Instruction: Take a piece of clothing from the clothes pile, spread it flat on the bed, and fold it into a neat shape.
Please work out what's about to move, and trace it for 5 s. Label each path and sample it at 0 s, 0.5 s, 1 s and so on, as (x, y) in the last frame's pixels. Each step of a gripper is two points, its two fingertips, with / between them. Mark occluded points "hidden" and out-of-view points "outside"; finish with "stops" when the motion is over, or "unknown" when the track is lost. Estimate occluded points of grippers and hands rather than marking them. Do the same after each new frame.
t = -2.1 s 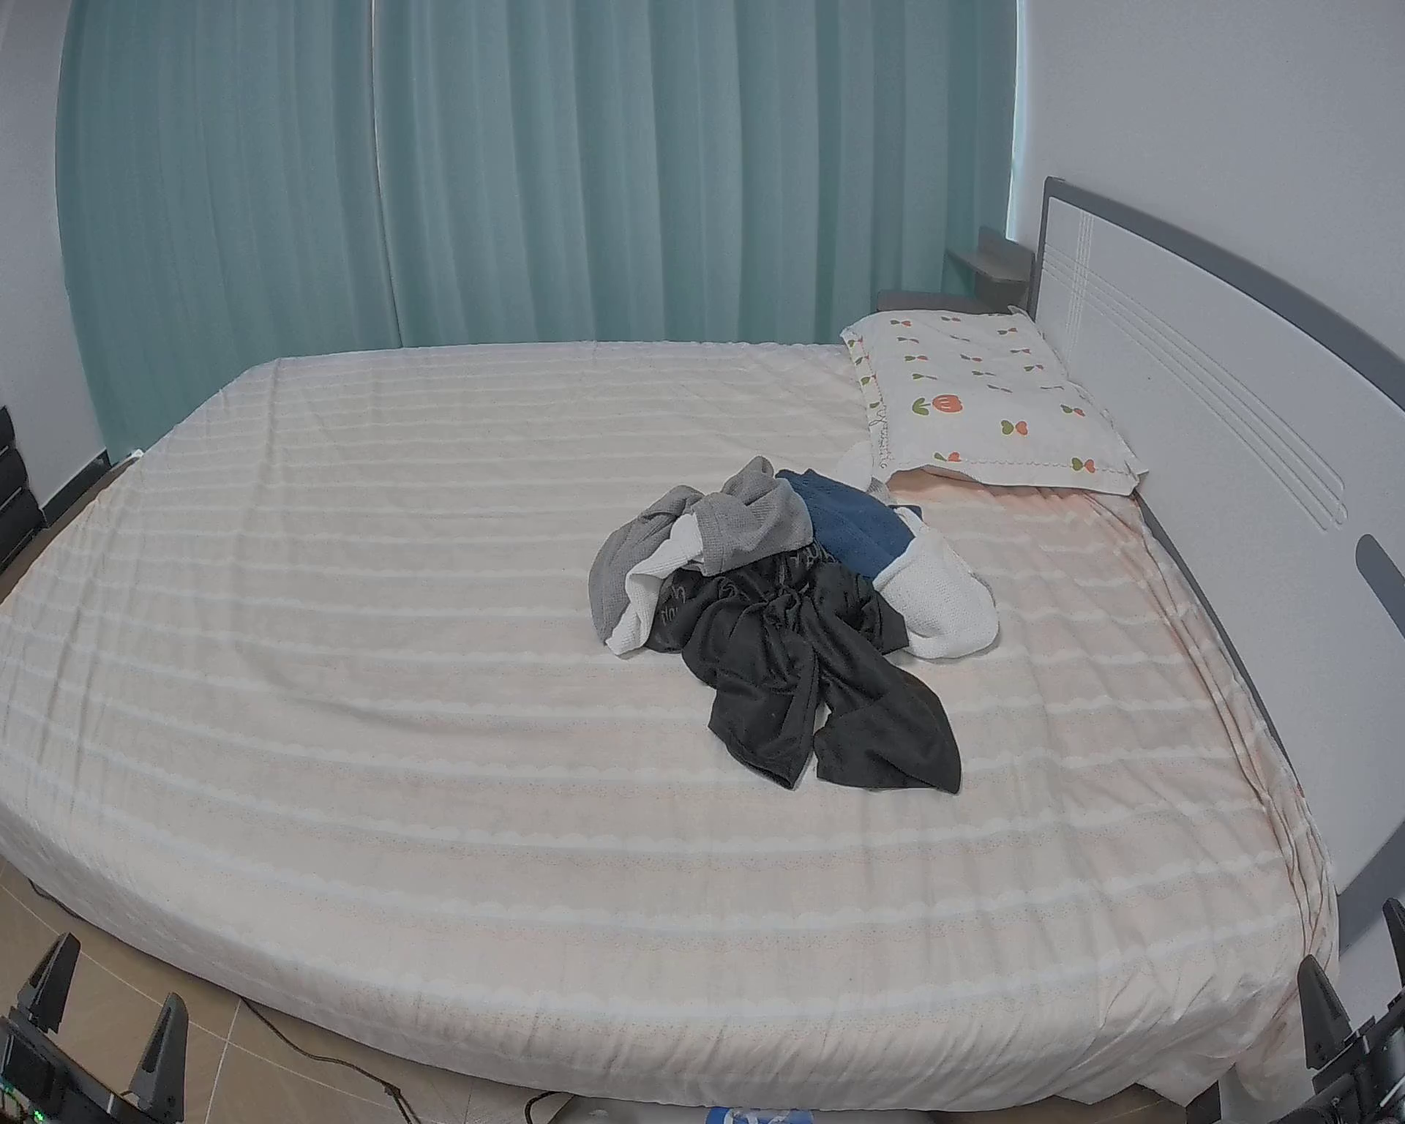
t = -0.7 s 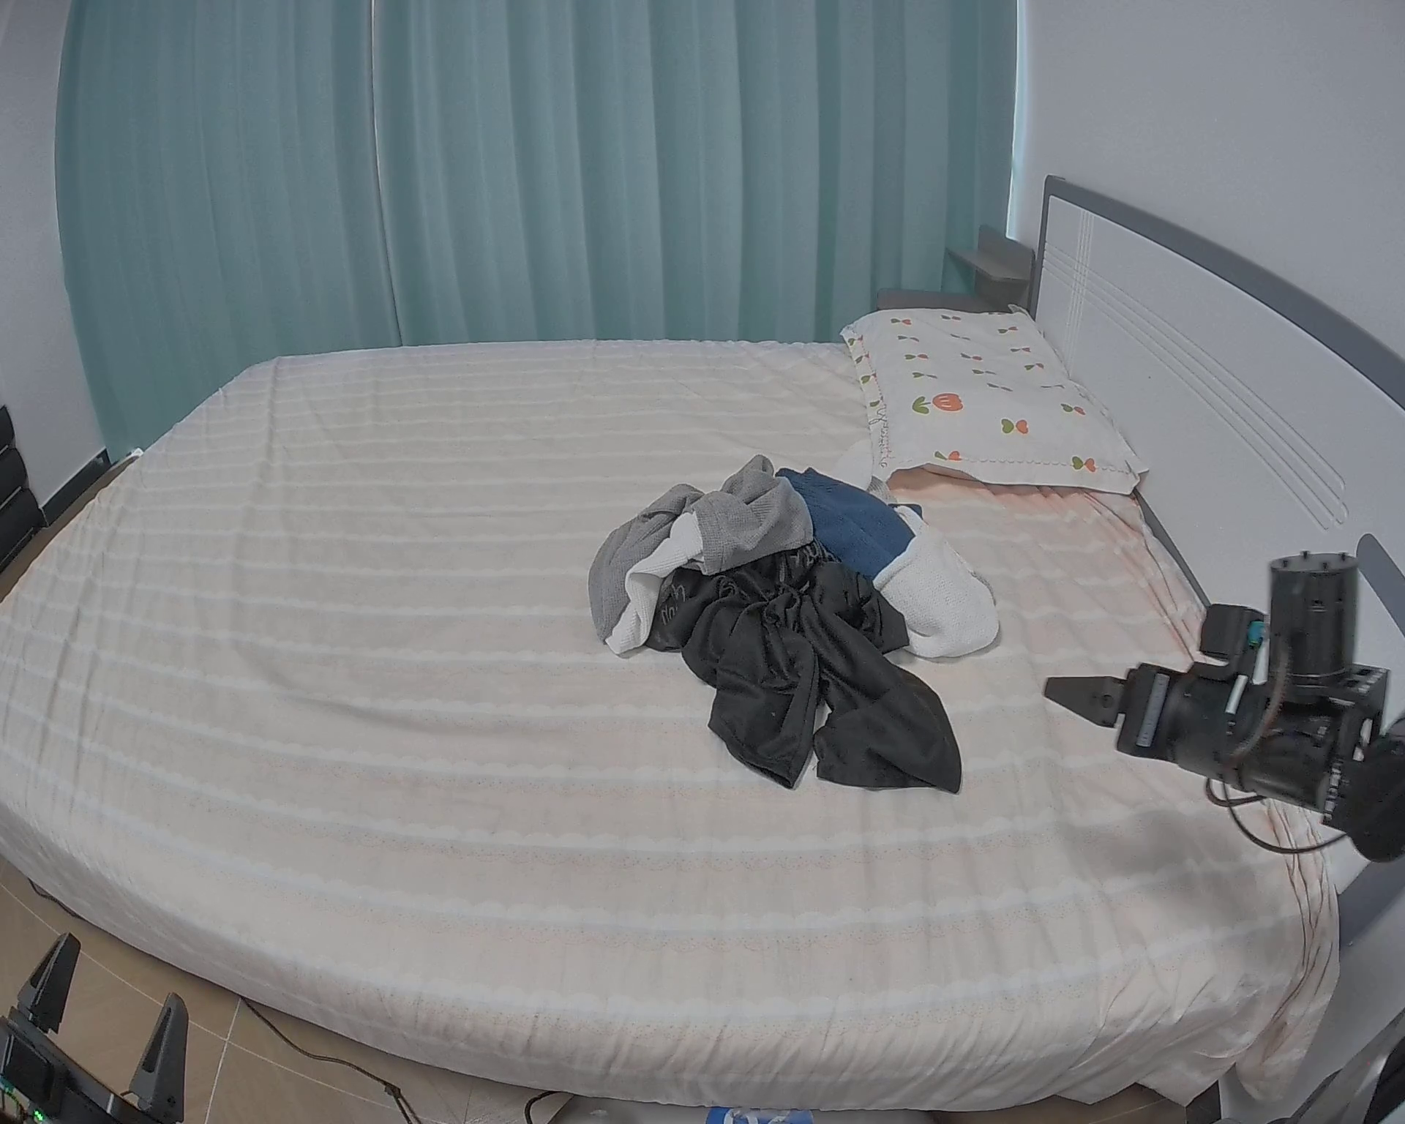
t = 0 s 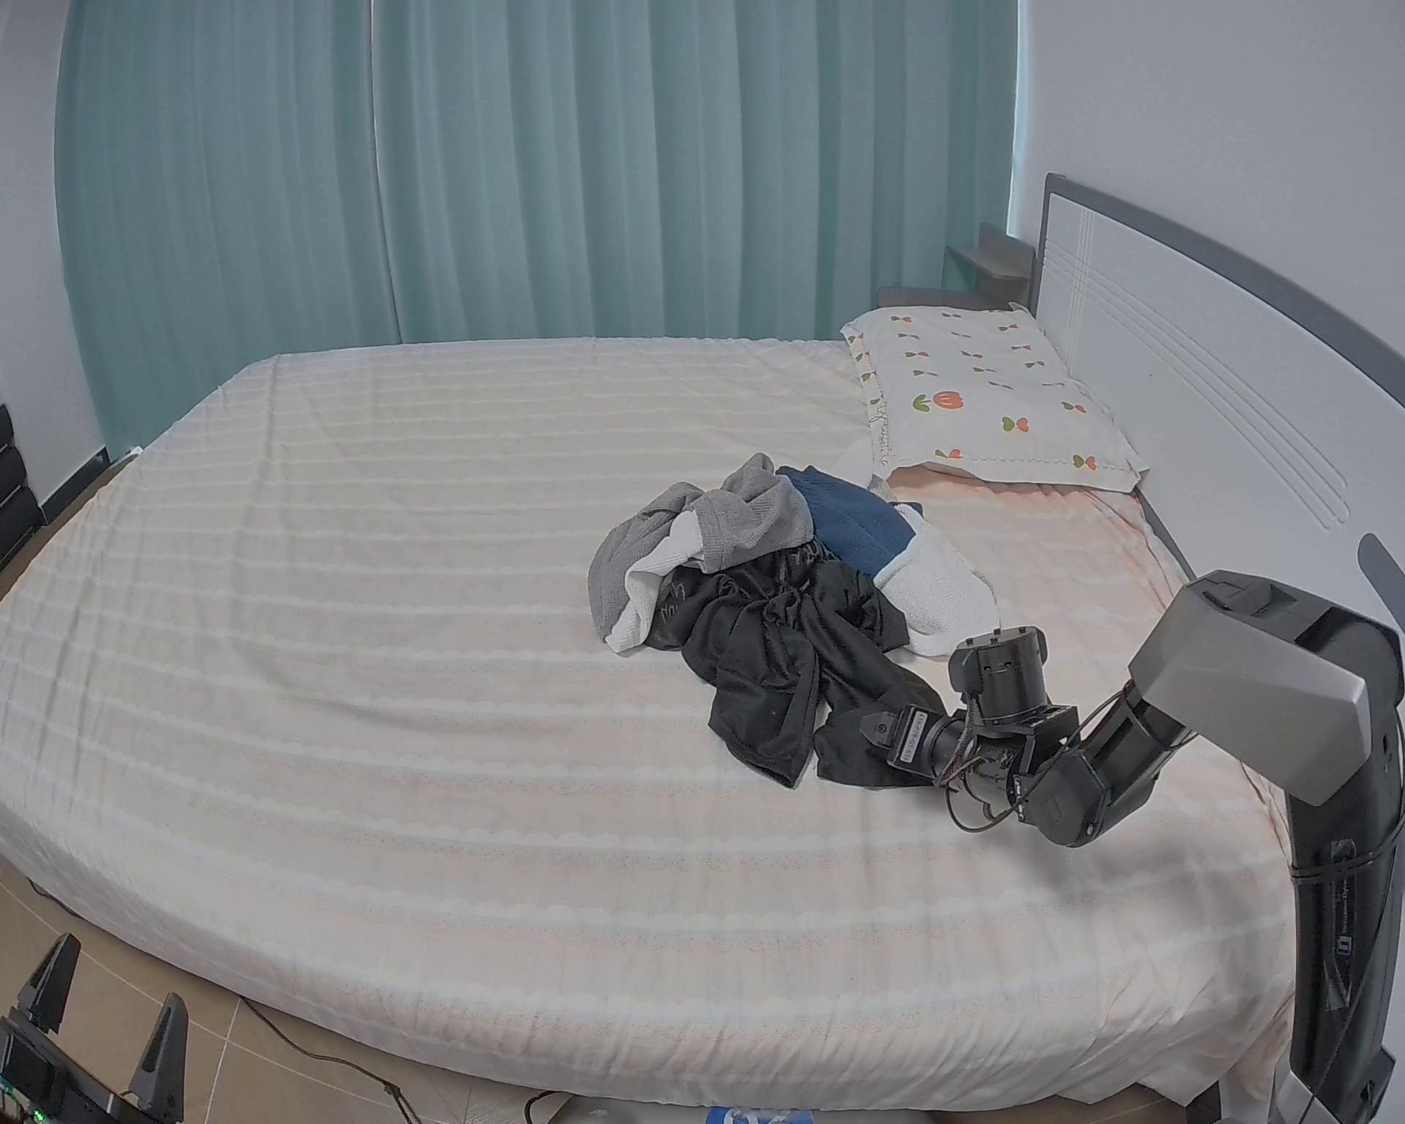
black T-shirt: (808, 672) (808, 672) (803, 670) (814, 677) (831, 686) (854, 683) (879, 666) (887, 659) (887, 654) (902, 626) (915, 604)
robot's left gripper: (74, 937)/(174, 996) (74, 937)/(174, 996) (74, 937)/(174, 996) (72, 934)/(176, 998) outside/(48, 903) (73, 709)/(161, 742) (363, 716)/(491, 733) (592, 766)/(724, 765) (661, 764)/(782, 757) (651, 734)/(759, 707) (638, 722)/(737, 692)
robot's right gripper: (870, 714)/(953, 742) (859, 733)/(940, 757) (902, 719)/(908, 722) (948, 732)/(953, 736) (973, 691)/(977, 695) (995, 574)/(998, 579) (991, 493)/(994, 499) (989, 481)/(992, 487) (977, 468)/(979, 474) (1006, 368)/(1008, 376) (1027, 314)/(1028, 322)

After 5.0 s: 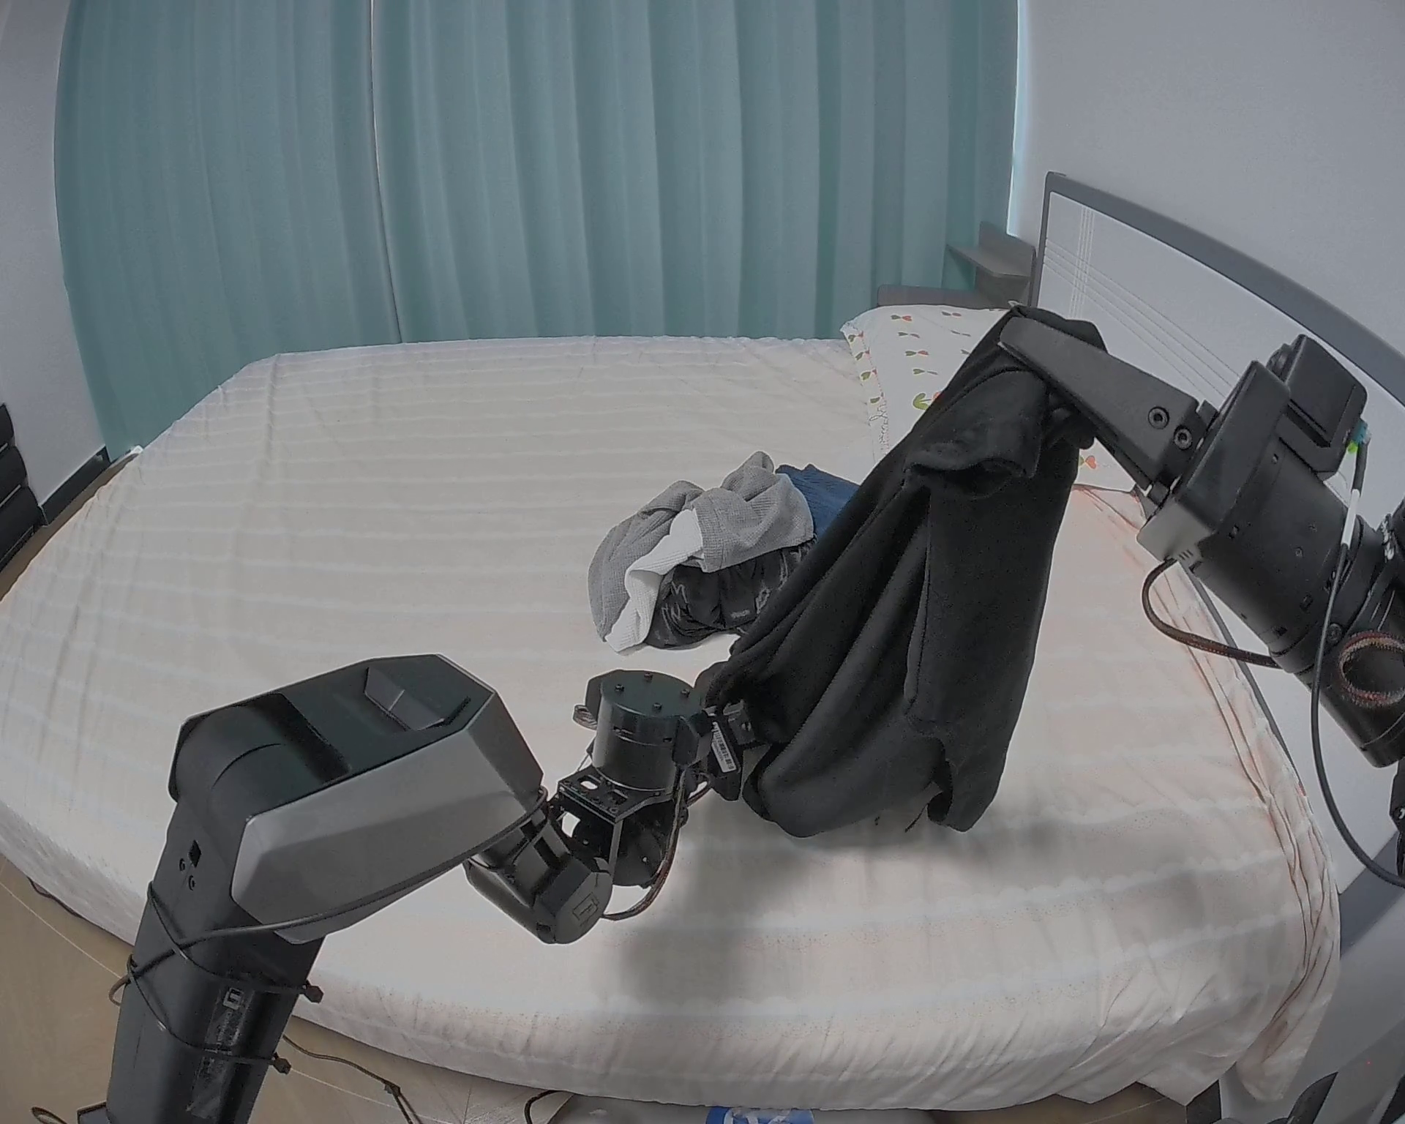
black T-shirt: (915, 604) (902, 648) (873, 712) (822, 766) (791, 773) (765, 767) (765, 764) (776, 757) (797, 744) stops
robot's left gripper: (638, 722)/(737, 692) (677, 731)/(698, 725) (637, 723)/(644, 721) (535, 671)/(541, 666) (495, 700)/(500, 694) (492, 712)/(497, 706) (497, 710)/(502, 704) (485, 692)/(489, 686) (464, 679)/(469, 672) (430, 669)/(435, 662) (424, 669)/(428, 662)
robot's right gripper: (1027, 314)/(1028, 322) (999, 380)/(1002, 387) (1015, 488)/(1019, 493) (1016, 571)/(1019, 576) (1024, 625)/(1027, 630) (1022, 635)/(1027, 639) (1013, 640)/(1017, 645) (1021, 600)/(1025, 605) (1018, 589)/(1022, 594) stops

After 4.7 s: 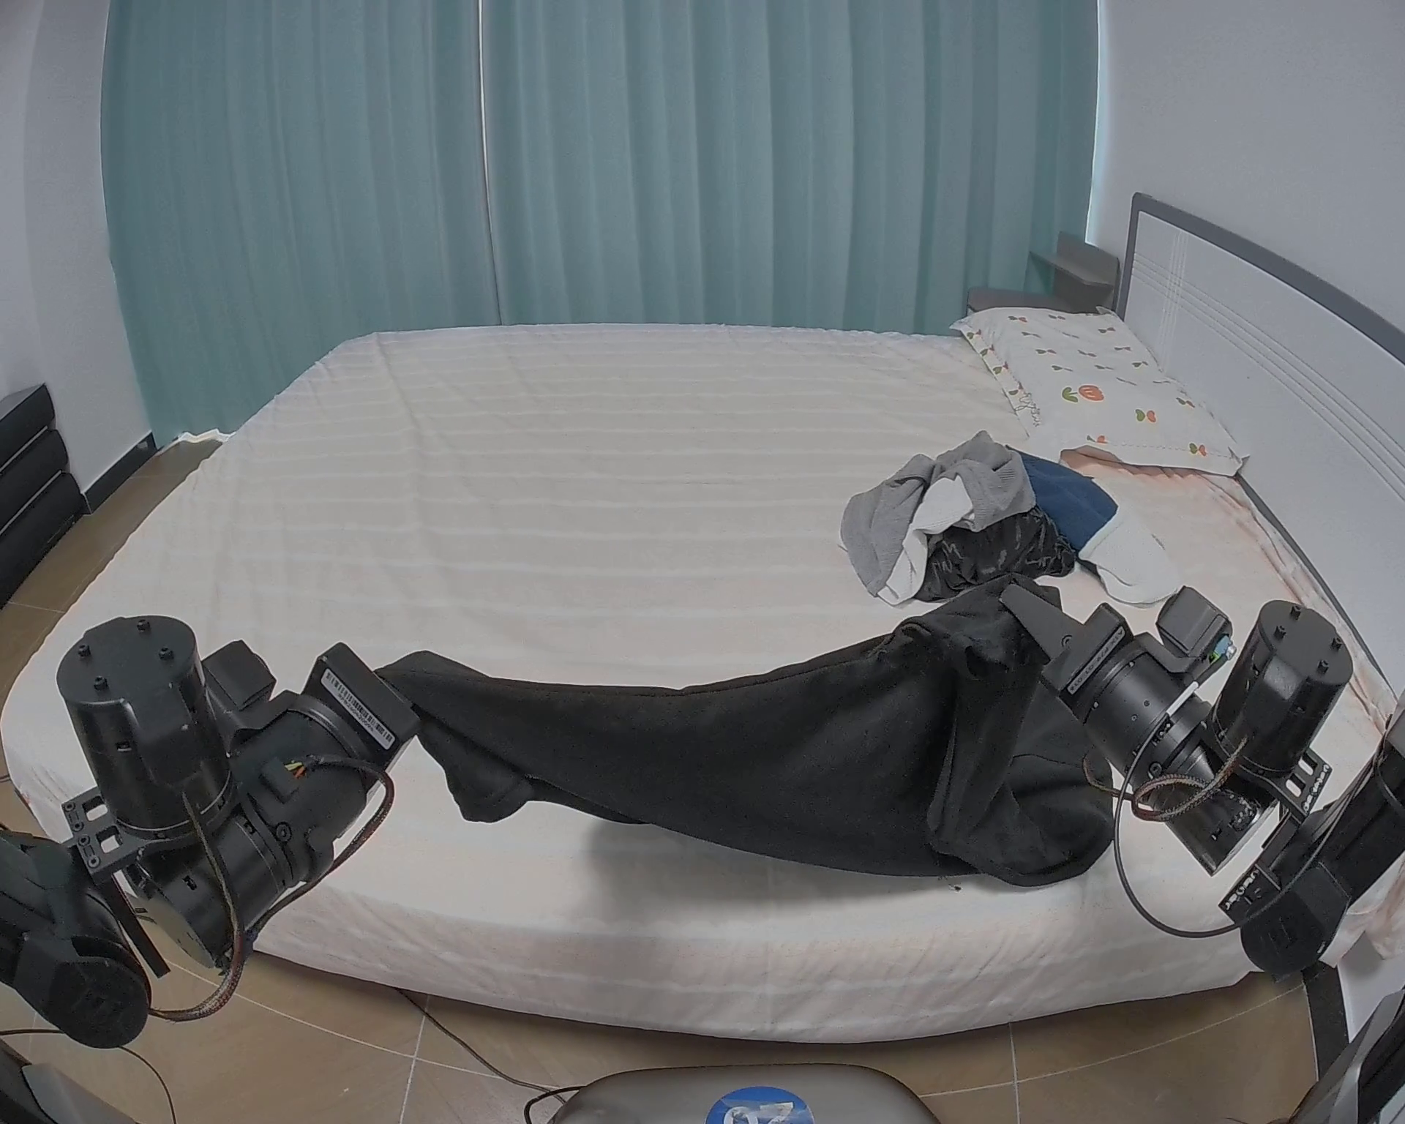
black T-shirt: (797, 749) (801, 757) (804, 764) (787, 745) (771, 726) (764, 681) (793, 568) (797, 604) (786, 651) (784, 718) (777, 777)
robot's left gripper: (426, 668)/(431, 662) (424, 669)/(429, 663) (420, 676)/(424, 670) (435, 704)/(440, 698) (415, 709)/(420, 703) (312, 509)/(315, 499) (367, 401)/(371, 391) (468, 429)/(473, 420) (503, 465)/(507, 458) (533, 495)/(537, 489) (556, 568)/(564, 555)
robot's right gripper: (1018, 583)/(1021, 588) (1016, 589)/(1019, 594) (1019, 588)/(1023, 592) (1030, 628)/(1034, 632) (1118, 622)/(1121, 624) (1263, 371)/(1262, 379) (1235, 188)/(1236, 197) (1115, 267)/(1118, 274) (1066, 312)/(1070, 318) (1034, 363)/(1038, 369) (1004, 451)/(1013, 460)

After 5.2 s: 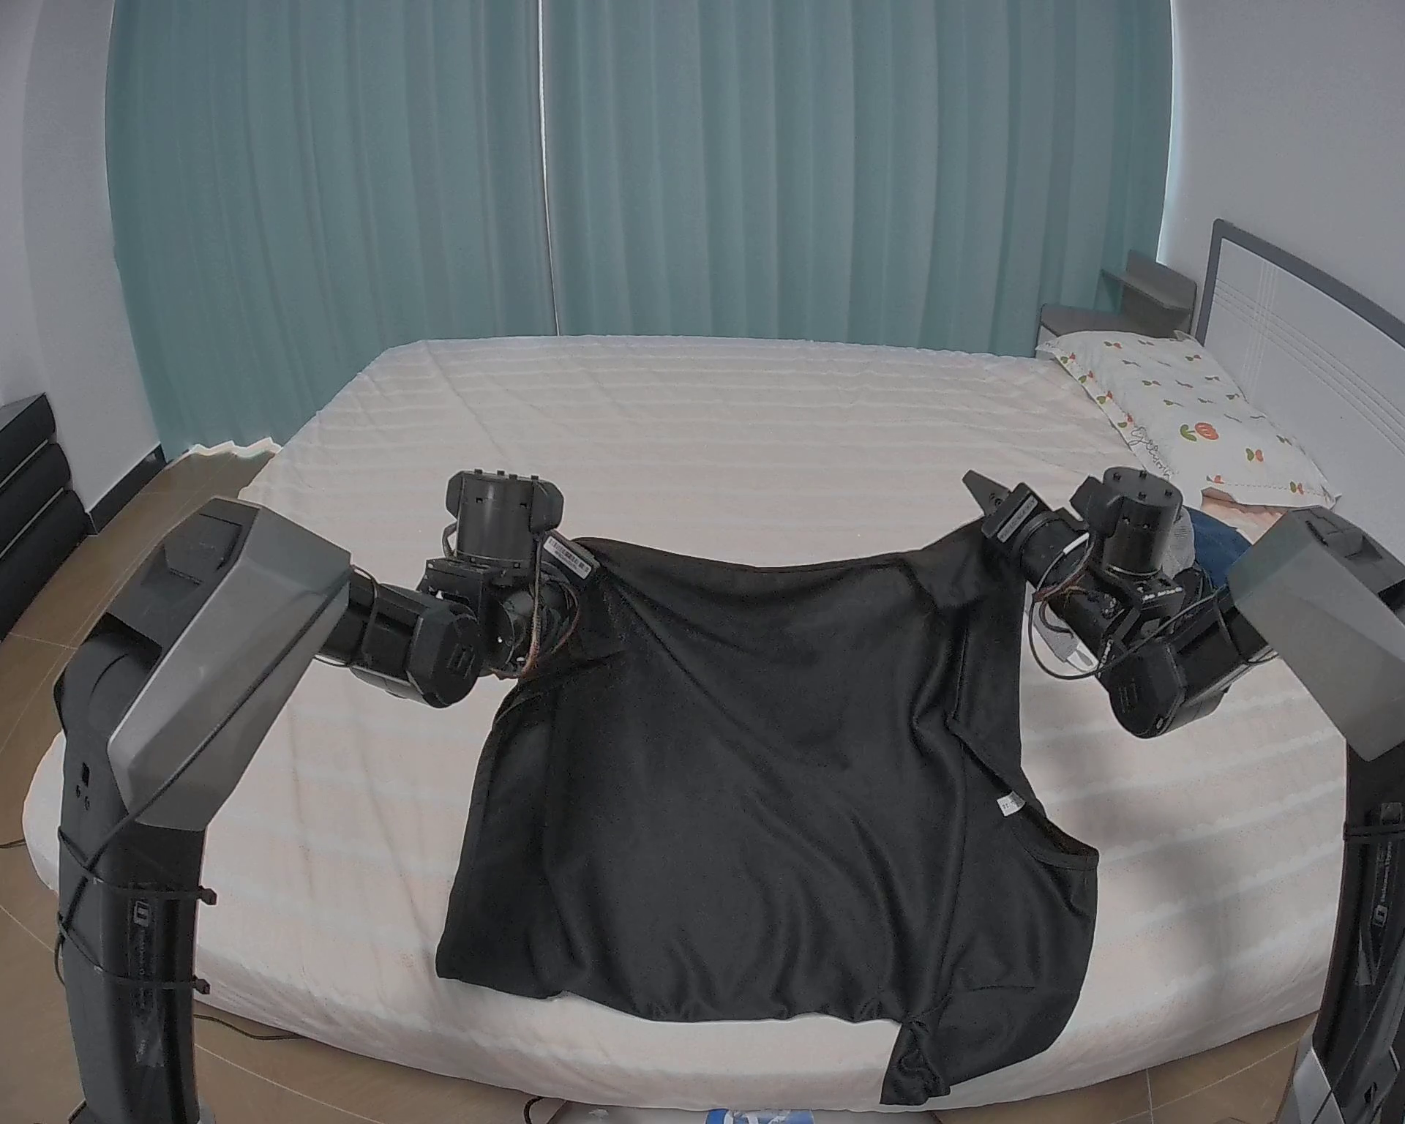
black T-shirt: (771, 797) (771, 823) (771, 831) (771, 832) (771, 832) (771, 832) (771, 832) (771, 832) (771, 832) (781, 828) (789, 824)
robot's left gripper: (545, 624)/(591, 559) (519, 719)/(584, 652) (471, 683)/(528, 607) (445, 738)/(493, 654) (455, 792)/(485, 693) (460, 820)/(495, 723) (459, 826)/(497, 731) (460, 827)/(497, 733) (460, 827)/(498, 733) (461, 828)/(499, 734) (459, 839)/(503, 748)
robot's right gripper: (971, 476)/(1018, 520) (965, 607)/(1030, 648) (974, 648)/(1042, 685) (941, 672)/(1013, 705) (953, 706)/(977, 713) (995, 667)/(1000, 669) (1007, 639)/(1072, 675) (962, 656)/(1030, 692) (970, 698)/(992, 708) (1040, 667)/(1044, 669) (1035, 646)/(1076, 678)

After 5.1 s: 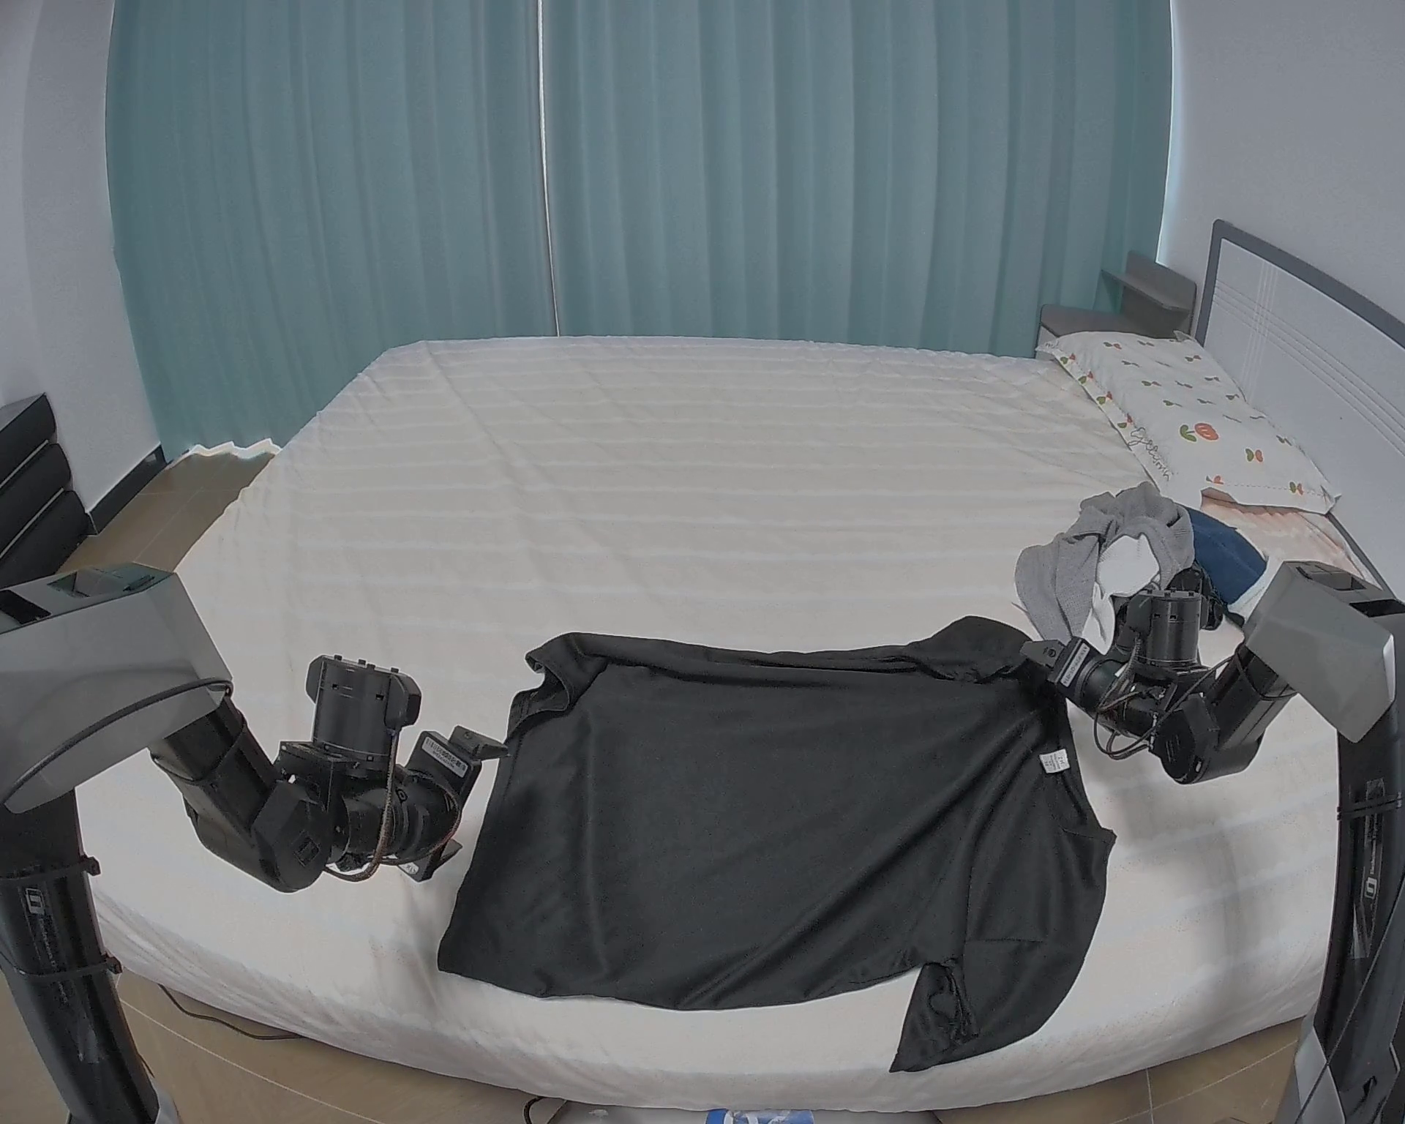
black T-shirt: (790, 823) (790, 823) (791, 799) (790, 766) (750, 767) (725, 770) (721, 774) (718, 777) (713, 769) (709, 760) (709, 755)
robot's left gripper: (459, 841)/(503, 751) (466, 859)/(515, 770) (462, 895)/(512, 807) (470, 917)/(521, 832) (473, 917)/(524, 832) (383, 923)/(453, 865) (376, 900)/(441, 840) (387, 869)/(391, 864) (361, 834)/(363, 828) (349, 811)/(352, 806) (344, 804)/(346, 798)
robot's right gripper: (1030, 641)/(1082, 685) (1059, 717)/(1109, 778) (1087, 772)/(1130, 837) (1073, 820)/(1110, 883) (1050, 829)/(1090, 890) (1007, 865)/(1056, 918) (975, 879)/(1029, 927) (946, 857)/(1004, 903) (985, 803)/(987, 806) (965, 726)/(979, 741) (958, 765)/(1005, 813)

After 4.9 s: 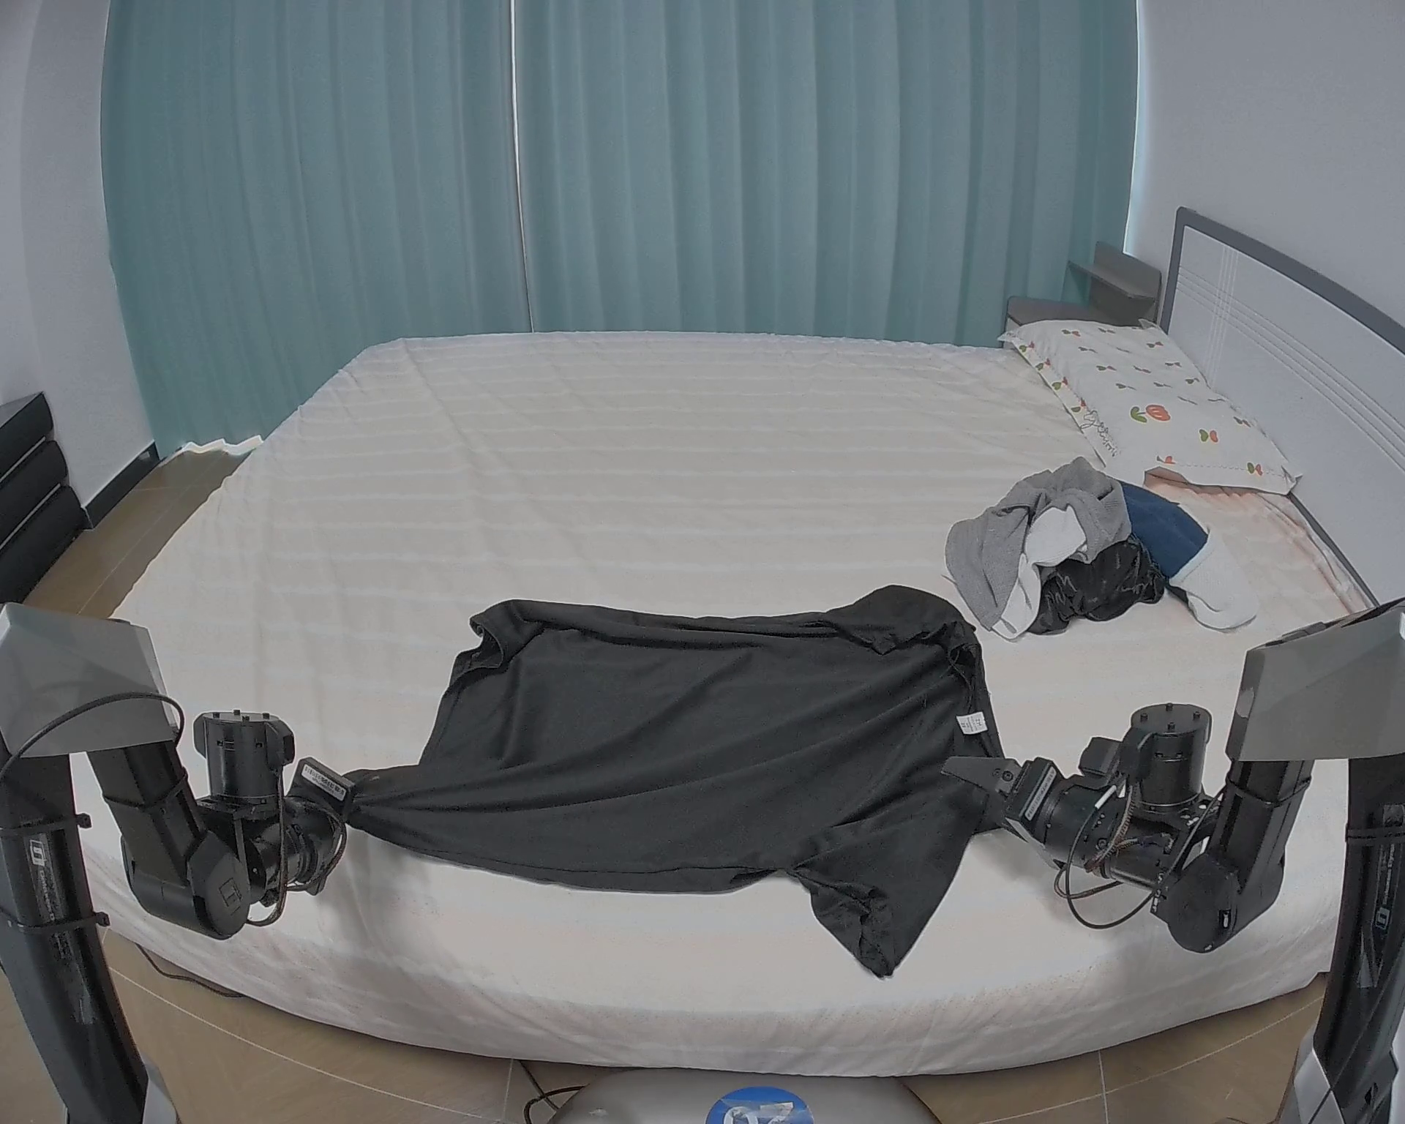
black T-shirt: (709, 755) (709, 755) (710, 758) (713, 773) (716, 789) (718, 801) (713, 808) (713, 808) (731, 809) (758, 818) (759, 839)
robot's left gripper: (346, 807)/(348, 801) (343, 804)/(345, 798) (344, 811)/(346, 805) (348, 850)/(352, 845) (350, 912)/(355, 909) (346, 941)/(352, 938) (316, 934)/(394, 893) (327, 905)/(395, 851) (326, 893)/(383, 830) (334, 878)/(376, 799) (352, 814)/(389, 727)
robot's right gripper: (955, 757)/(1001, 807) (918, 813)/(972, 851) (938, 859)/(941, 861) (980, 889)/(984, 890) (1021, 916)/(1025, 916) (1035, 951)/(1039, 950) (998, 916)/(1063, 913) (992, 829)/(1047, 869) (987, 771)/(1026, 832) (989, 762)/(1027, 823) (988, 758)/(1021, 822)

